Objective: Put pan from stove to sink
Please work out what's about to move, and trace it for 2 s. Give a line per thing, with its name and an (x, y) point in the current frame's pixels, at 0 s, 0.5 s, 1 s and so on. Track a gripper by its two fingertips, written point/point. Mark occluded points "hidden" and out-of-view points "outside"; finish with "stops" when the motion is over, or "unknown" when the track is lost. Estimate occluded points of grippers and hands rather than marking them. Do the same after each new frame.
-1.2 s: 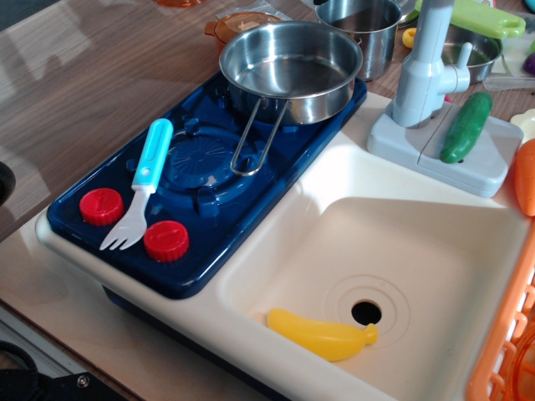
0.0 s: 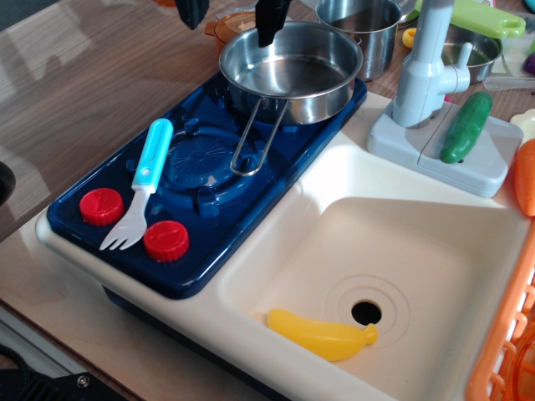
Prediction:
steel pan with wire handle: (289, 79) (289, 79) (290, 84) (298, 91) (332, 108)
black robot gripper: (193, 29)/(264, 47) (196, 66)/(252, 76) (209, 86)/(241, 91) (217, 86)/(238, 88) (237, 100)/(259, 99)

